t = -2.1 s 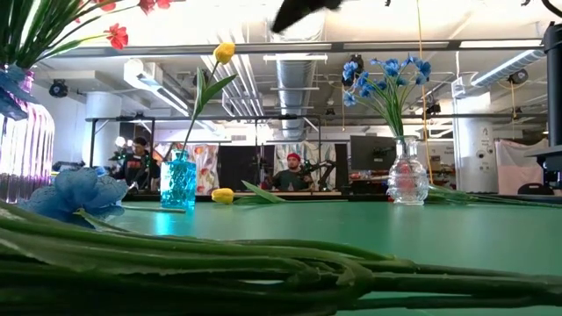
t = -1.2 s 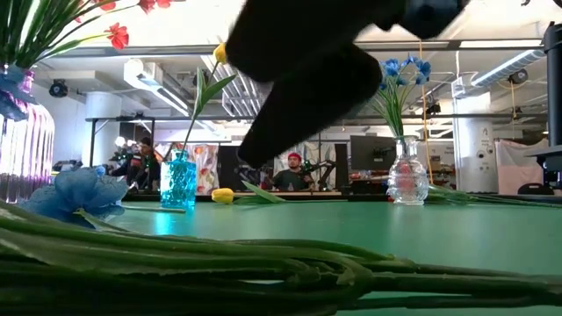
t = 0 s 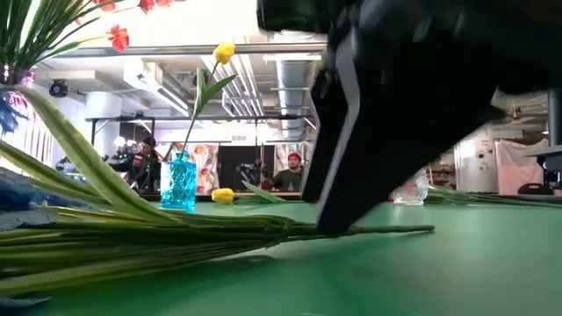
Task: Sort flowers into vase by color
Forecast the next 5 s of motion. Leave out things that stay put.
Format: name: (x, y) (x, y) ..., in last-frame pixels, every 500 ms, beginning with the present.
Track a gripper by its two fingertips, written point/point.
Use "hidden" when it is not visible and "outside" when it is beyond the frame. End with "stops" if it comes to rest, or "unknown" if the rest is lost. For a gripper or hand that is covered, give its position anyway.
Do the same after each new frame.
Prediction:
blue flower bunch: (123, 228) (120, 216) (110, 172) (130, 124) (275, 62) (374, 25) (398, 21) (417, 27) (415, 41) (413, 55) (409, 66)
robot's right gripper: (322, 194)/(307, 183) (207, 199)/(214, 195) (191, 200)/(193, 201) (188, 75)/(189, 76) outside outside outside outside (425, 35)/(426, 35) (413, 53)/(414, 53) (404, 68)/(405, 68)

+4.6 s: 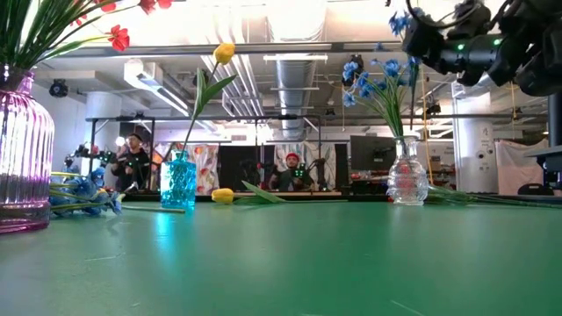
blue flower bunch: (413, 58) (408, 68) (405, 67) (404, 75) (399, 98) (396, 104) (398, 106) (402, 106) (406, 106) (409, 105) (410, 104)
robot's right gripper: (411, 57)/(412, 57) (403, 69)/(404, 70) (399, 66)/(400, 67) (395, 68)/(401, 70) (389, 73)/(401, 79) (379, 82)/(397, 92) (384, 92)/(406, 100) (393, 77)/(415, 88) (394, 79)/(415, 92) (398, 80)/(418, 94) (401, 70)/(418, 92)

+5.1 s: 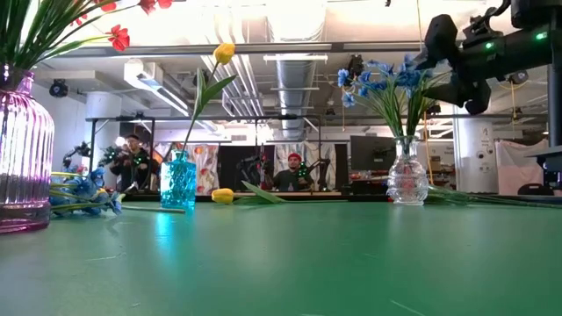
robot's right gripper: (402, 73)/(419, 95) (398, 61)/(410, 88) (395, 29)/(407, 57) (395, 14)/(409, 40) outside/(402, 24) outside/(386, 24) outside/(368, 6) outside outside/(320, 13) (278, 53)/(283, 56) (270, 95)/(275, 96)

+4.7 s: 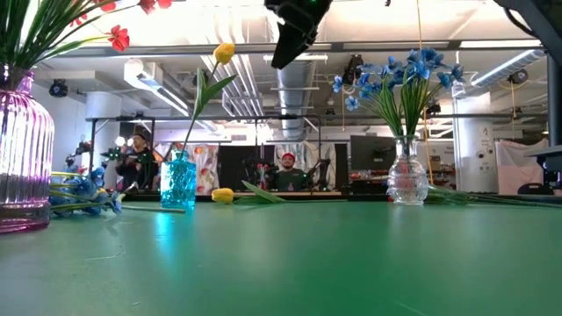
yellow tulip: (262, 197) (262, 197) (262, 197) (262, 197) (262, 197) (261, 197) (260, 199) (261, 199) (256, 197) (250, 198) (249, 200)
robot's right gripper: (274, 68)/(279, 70) (269, 117)/(273, 117) (260, 165)/(265, 159) (258, 176)/(265, 169) (254, 194)/(261, 184) (252, 203)/(258, 194) (251, 206)/(255, 200) (253, 205)/(254, 203) (246, 190)/(246, 190) (244, 186)/(244, 186) (249, 191)/(249, 189)

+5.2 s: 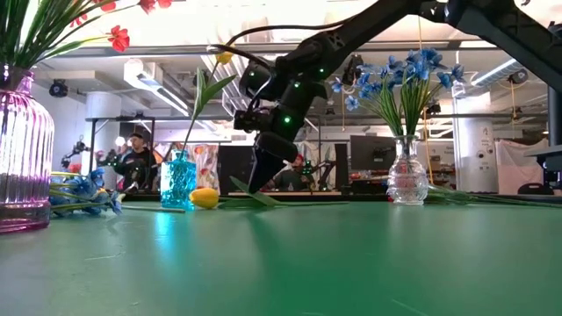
yellow tulip: (249, 200) (249, 200) (244, 176) (245, 90) (252, 34) (266, 22) (271, 16) (269, 15) (272, 15) (252, 17) (202, 28)
robot's right gripper: (250, 191)/(250, 189) (254, 208)/(254, 205) (247, 181)/(247, 181) (237, 71)/(237, 71) outside outside outside outside outside outside outside

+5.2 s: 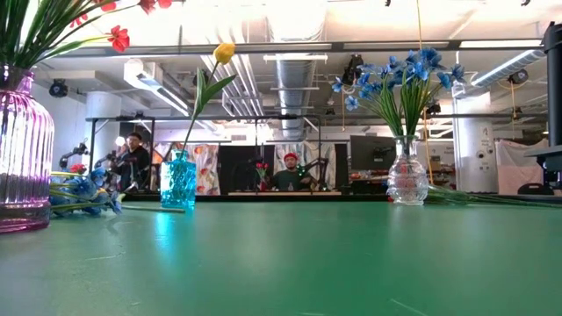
yellow tulip: (180, 35) (162, 42) (168, 44) (172, 42) (177, 52) (180, 59) (181, 55) (182, 56) (183, 64) (184, 75) (186, 83)
robot's left gripper: outside outside outside (177, 21)/(177, 21) (181, 38)/(181, 38) (184, 61)/(184, 61) (181, 45)/(181, 45) (184, 51)/(184, 51) (184, 59)/(184, 59) (188, 73)/(188, 73) (188, 76)/(189, 74)

